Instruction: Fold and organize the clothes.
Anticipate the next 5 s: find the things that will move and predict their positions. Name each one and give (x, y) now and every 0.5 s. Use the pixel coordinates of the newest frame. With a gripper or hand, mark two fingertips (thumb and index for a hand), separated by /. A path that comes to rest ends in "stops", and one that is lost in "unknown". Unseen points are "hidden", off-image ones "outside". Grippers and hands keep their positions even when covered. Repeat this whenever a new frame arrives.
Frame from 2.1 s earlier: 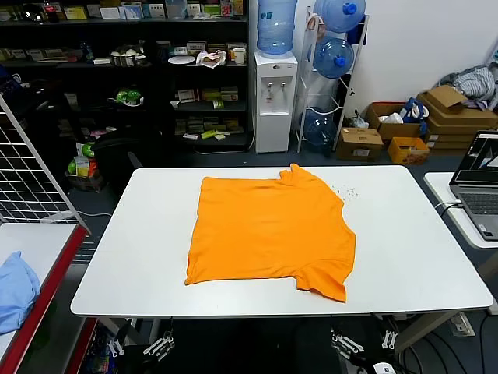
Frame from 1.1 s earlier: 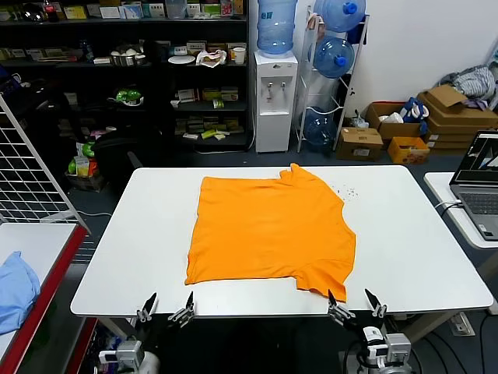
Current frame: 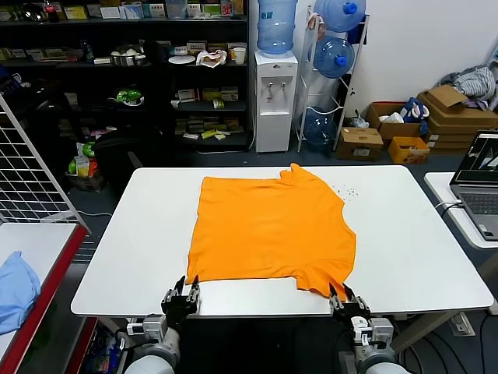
orange T-shirt: (274, 231) (274, 231) (273, 239) (274, 247) (272, 238) (270, 227) stops
robot's left gripper: (187, 278)/(199, 278) (191, 280)/(193, 280) (183, 287)/(185, 287) (183, 292)/(184, 292) (185, 258)/(186, 258) (186, 240)/(188, 240) (179, 240)/(194, 240) (172, 259)/(202, 259) (176, 263)/(204, 262) (177, 262)/(201, 262) (186, 264)/(193, 264)
robot's right gripper: (340, 279)/(330, 279) (337, 281)/(335, 281) (346, 290)/(343, 290) (341, 276)/(338, 276) (336, 240)/(334, 240) (332, 222)/(330, 222) (340, 216)/(322, 215) (360, 234)/(330, 235) (363, 248)/(334, 249) (357, 254)/(337, 254) (350, 253)/(347, 253)

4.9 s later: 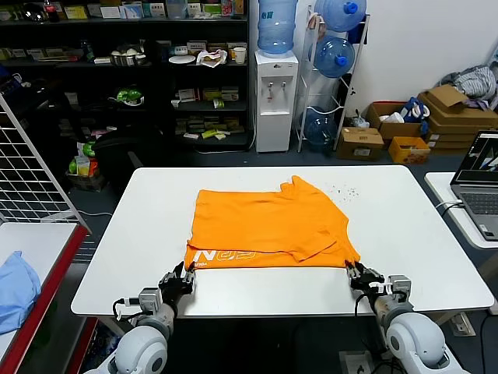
orange T-shirt: (272, 228) (272, 230) (272, 241) (277, 260) stops
robot's left gripper: (185, 264)/(195, 263) (185, 263)/(187, 262) (177, 270)/(179, 270) (180, 295)/(185, 295) (164, 270)/(187, 271) (169, 227)/(196, 225) (181, 210)/(206, 209) (188, 214)/(212, 213) (190, 217)/(212, 217) (200, 220)/(207, 220) (202, 216)/(203, 216)
robot's right gripper: (351, 254)/(345, 254) (354, 252)/(351, 252) (364, 268)/(362, 268) (371, 283)/(363, 283) (377, 244)/(350, 246) (352, 196)/(324, 195) (328, 194)/(303, 192) (318, 196)/(294, 195) (318, 201)/(295, 201) (313, 203)/(304, 203) (312, 196)/(310, 196)

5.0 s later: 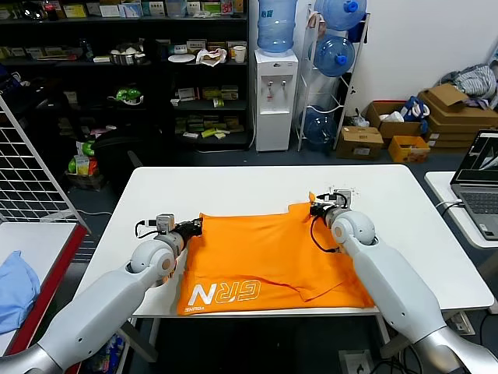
orange T-shirt: (278, 262) (279, 260) (279, 269) (278, 277) (278, 280) (278, 280) (278, 280) (274, 279) (248, 276) (200, 273) (184, 271)
human hand: outside outside outside outside outside outside (472, 87)/(477, 93) (458, 86)/(463, 92) (469, 81)/(470, 86) (487, 79)/(488, 83) (467, 82)/(469, 87)
robot's left gripper: (202, 216)/(203, 216) (198, 217)/(200, 217) (198, 230)/(199, 230) (198, 251)/(203, 251) (185, 260)/(206, 263) (180, 272)/(208, 276) (192, 278)/(204, 279) (196, 277)/(198, 277) (167, 264)/(169, 264) (108, 248)/(110, 248) (112, 247)/(115, 246)
robot's right gripper: (312, 196)/(310, 196) (323, 202)/(321, 202) (336, 225)/(334, 225) (343, 243)/(336, 243) (355, 248)/(330, 250) (361, 250)/(330, 252) (361, 249)/(331, 251) (361, 249)/(330, 250) (353, 245)/(323, 246) stops

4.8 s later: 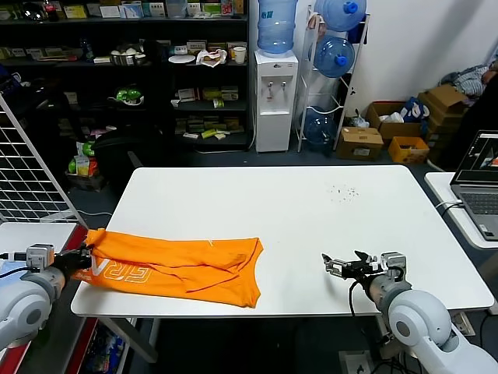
orange T-shirt: (174, 270) (199, 271) (211, 271) (213, 271) (213, 271) (213, 271) (213, 271) (213, 271) (212, 271) (209, 263) (161, 245)
human hand: (482, 79)/(484, 83) (444, 88)/(446, 93) (410, 96)/(408, 101) (397, 96)/(394, 100) (406, 95)/(403, 99) (397, 100)/(397, 105) (387, 102)/(390, 109) (384, 101)/(387, 106) (381, 100)/(384, 104) (464, 114)/(466, 120) outside
robot's left gripper: (92, 241)/(94, 241) (165, 255)/(167, 255) (225, 254)/(227, 253) (235, 251)/(242, 250) (194, 246)/(217, 243) (159, 252)/(184, 253) (162, 261)/(186, 263) (171, 263)/(186, 265) (178, 262)/(180, 262) (177, 241)/(178, 241) (136, 222)/(138, 222)
robot's right gripper: (351, 245)/(322, 248) (360, 252)/(330, 253) (362, 257)/(331, 258) (362, 259)/(331, 259) (359, 259)/(329, 259) (359, 259)/(329, 260) (360, 260)/(330, 260) (361, 260)/(331, 260) (361, 260)/(331, 260) (359, 256)/(329, 257) (357, 251)/(328, 253)

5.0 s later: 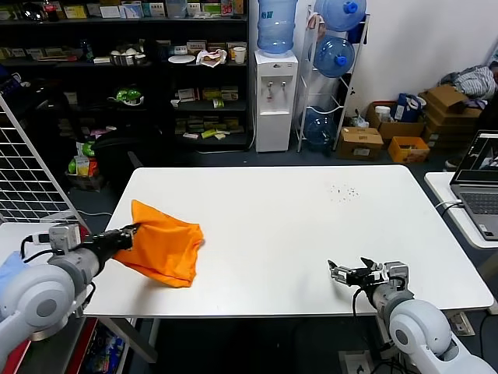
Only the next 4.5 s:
orange T-shirt: (161, 245) (139, 245) (132, 245) (186, 246) (257, 247) (277, 246) (288, 247) stops
robot's left gripper: (136, 222)/(138, 222) (102, 221)/(104, 221) (107, 225)/(110, 225) (219, 231)/(221, 230) (295, 233)/(297, 233) (315, 228)/(318, 228) (285, 210)/(303, 209) (189, 221)/(218, 223) (146, 271)/(182, 276) (142, 290)/(179, 295)
robot's right gripper: (357, 251)/(328, 253) (357, 251)/(327, 253) (359, 252)/(329, 254) (366, 261)/(334, 261) (378, 257)/(345, 257) (385, 247)/(350, 249) (379, 233)/(344, 237) (387, 238)/(352, 243) (404, 258)/(366, 262) (414, 268)/(372, 270)

